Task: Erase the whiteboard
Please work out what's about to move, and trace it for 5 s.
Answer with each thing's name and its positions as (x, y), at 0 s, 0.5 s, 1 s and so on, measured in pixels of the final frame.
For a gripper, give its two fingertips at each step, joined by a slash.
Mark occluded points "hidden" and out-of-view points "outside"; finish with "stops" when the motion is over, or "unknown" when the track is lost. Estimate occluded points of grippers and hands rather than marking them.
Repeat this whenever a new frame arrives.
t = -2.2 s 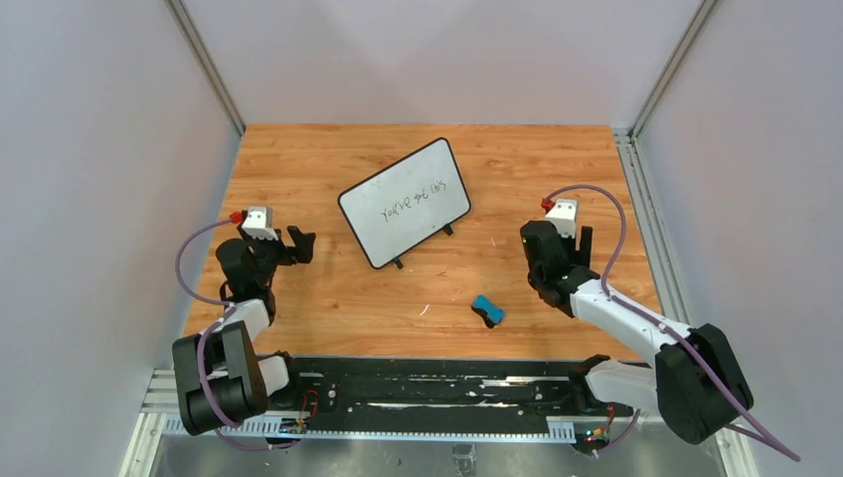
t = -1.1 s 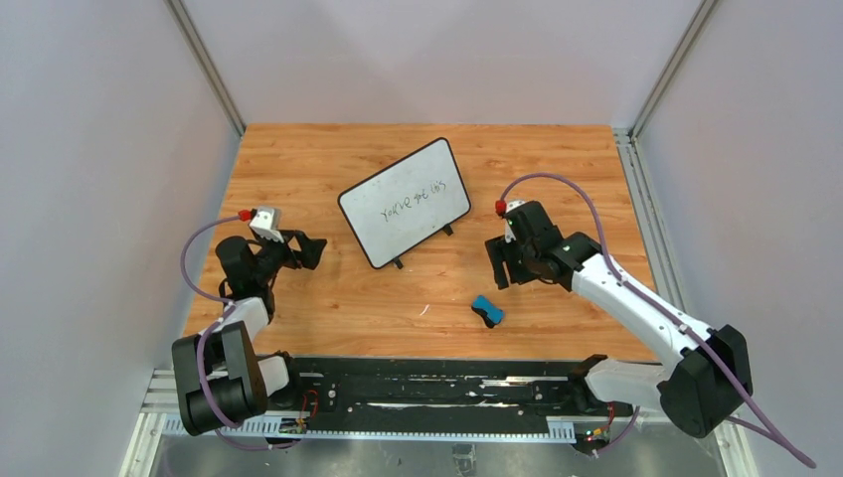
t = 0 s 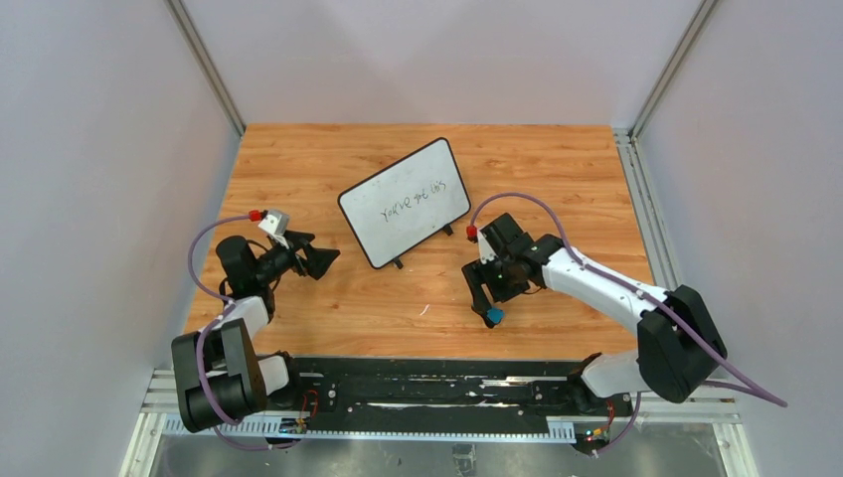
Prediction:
blue eraser: (487, 311) (487, 311) (487, 311) (490, 311) (493, 303) (493, 298) stops
robot's left gripper: (315, 236)/(339, 250) (315, 235)/(338, 250) (314, 235)/(338, 249) (314, 235)/(338, 249) (318, 232)/(338, 242) (322, 223)/(337, 233) (324, 207)/(336, 216) (336, 203)/(349, 215) (338, 206)/(351, 217) (342, 204)/(354, 214) (346, 205)/(355, 213)
robot's right gripper: (475, 310)/(498, 299) (478, 320)/(499, 310) (480, 318)/(498, 310) (485, 313)/(494, 309) (490, 306)/(497, 303) (491, 301)/(497, 298) (488, 296)/(494, 293) stops

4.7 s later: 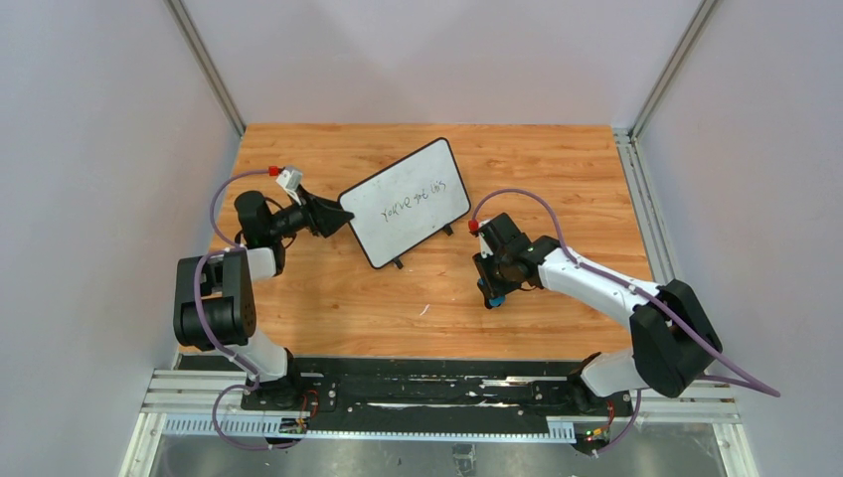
blue eraser: (491, 293) (490, 293) (490, 293) (490, 293) (489, 289) (481, 269) (467, 240) (460, 207) (459, 188) (453, 185) (452, 184)
robot's right gripper: (487, 295)/(493, 292) (486, 294)/(492, 291) (486, 293)/(492, 291) (485, 293)/(492, 291) (485, 293)/(491, 290) (483, 284)/(489, 281) (467, 246)/(473, 244) (456, 204)/(462, 202) (455, 194)/(461, 192) (450, 186)/(456, 184) (447, 188)/(453, 185)

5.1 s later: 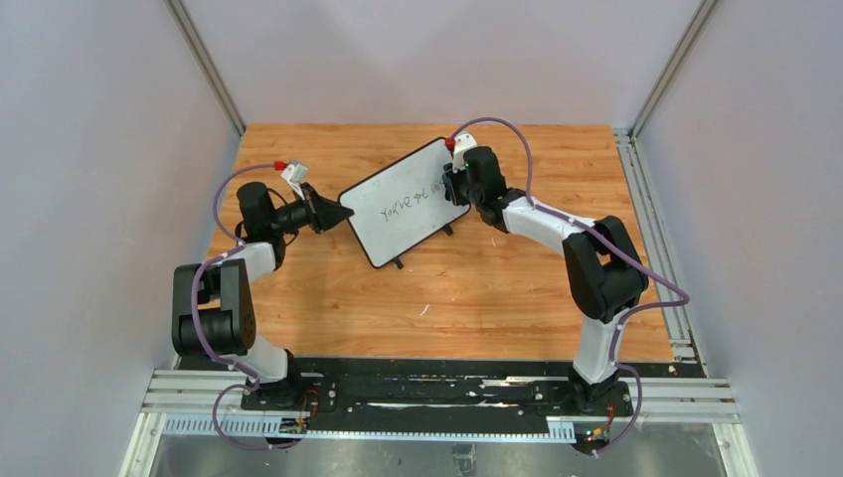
blue eraser: (452, 184) (437, 182) (445, 178) (452, 175) (437, 182) (429, 187) (443, 186) (441, 188) (419, 201) (410, 208) (437, 190)
robot's right gripper: (446, 188)/(452, 185) (432, 186)/(437, 184) (437, 183)/(442, 180) (450, 177)/(455, 175) (428, 188)/(434, 185) (426, 190)/(431, 188) (443, 189)/(449, 187) (436, 192)/(441, 190) (411, 208)/(417, 205) (407, 214)/(412, 211) (435, 193)/(440, 191)

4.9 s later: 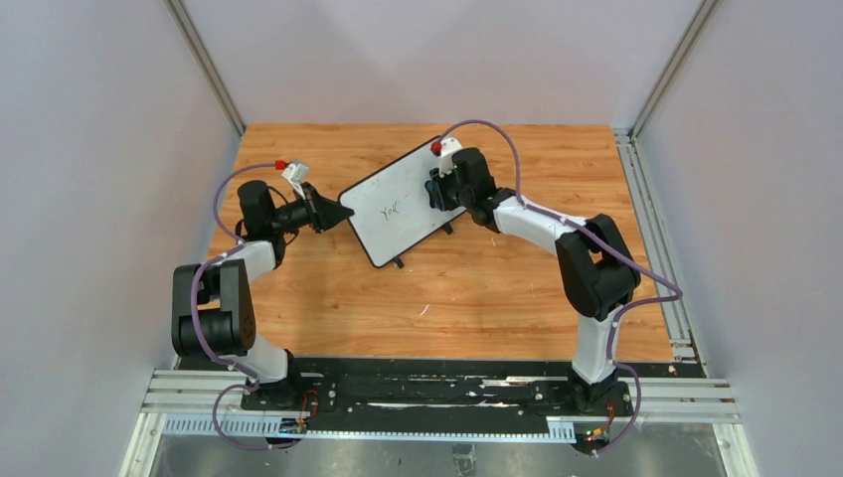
blue eraser: (435, 191) (450, 181) (457, 178) (443, 184) (406, 201) (388, 212) (402, 202) (405, 201) (385, 215) (395, 209) (404, 205)
robot's right gripper: (432, 195)/(437, 192) (448, 185)/(453, 183) (456, 181)/(462, 179) (439, 186)/(445, 184) (408, 200)/(413, 197) (384, 219)/(389, 215) (403, 205)/(409, 202) (402, 206)/(407, 203) (381, 223)/(385, 219) (396, 213)/(400, 210) (403, 209)/(408, 206)

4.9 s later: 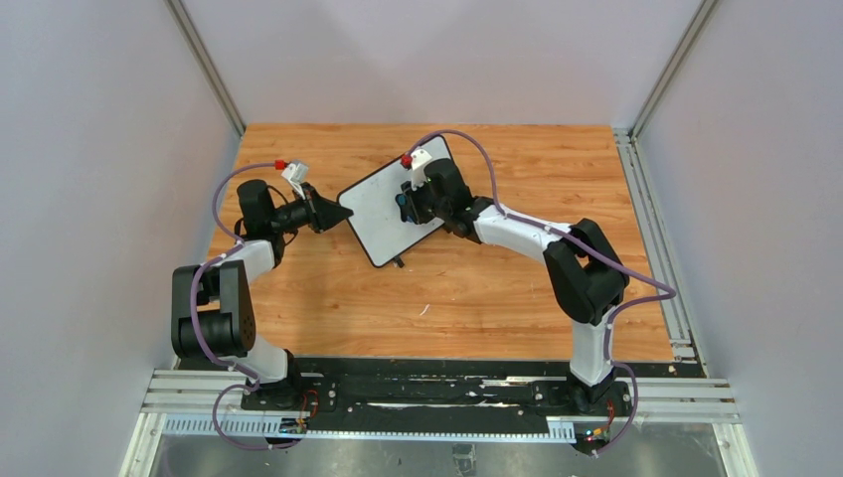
blue eraser: (406, 204) (390, 213) (382, 221) (402, 207) (433, 193) (456, 190) (468, 195) (480, 205) (489, 209) (499, 213) (514, 223)
robot's left gripper: (351, 210)/(352, 211) (350, 211)/(351, 212) (350, 211)/(351, 211) (351, 210)/(352, 211) (351, 211)/(352, 211) (351, 210)/(352, 211) (351, 210)/(352, 211) (349, 215)/(356, 220) (349, 220)/(355, 224) (345, 233)/(353, 240) (316, 234)/(328, 241)
robot's right gripper: (404, 208)/(409, 205) (393, 215)/(398, 211) (377, 229)/(382, 225) (393, 217)/(397, 214) (428, 196)/(433, 193) (450, 191)/(456, 189) (464, 198)/(470, 196) (476, 203)/(482, 201) (489, 209)/(495, 208) (494, 211)/(500, 210) (511, 227)/(517, 226)

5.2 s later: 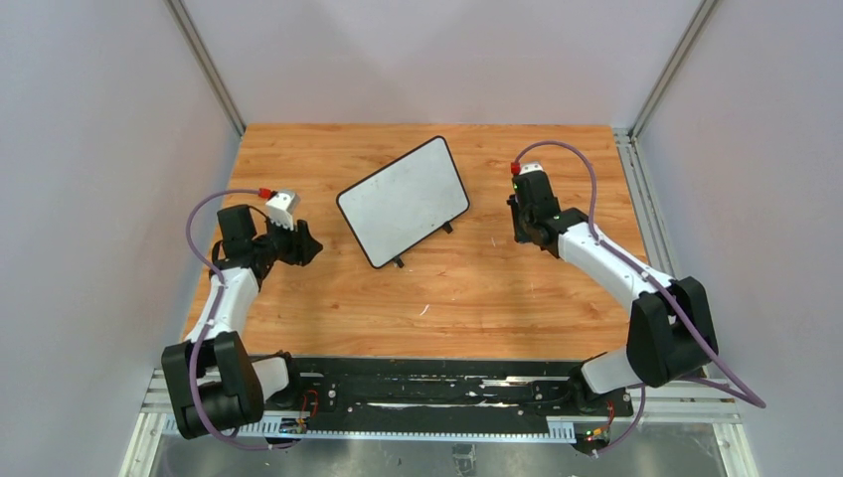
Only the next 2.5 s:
blue eraser: (520, 228) (524, 257) (524, 273) (521, 277) stops
robot's right gripper: (519, 229)/(526, 228) (521, 255)/(527, 255) (520, 271)/(526, 271) (515, 278)/(525, 277) (509, 277)/(532, 276) (516, 268)/(540, 268)

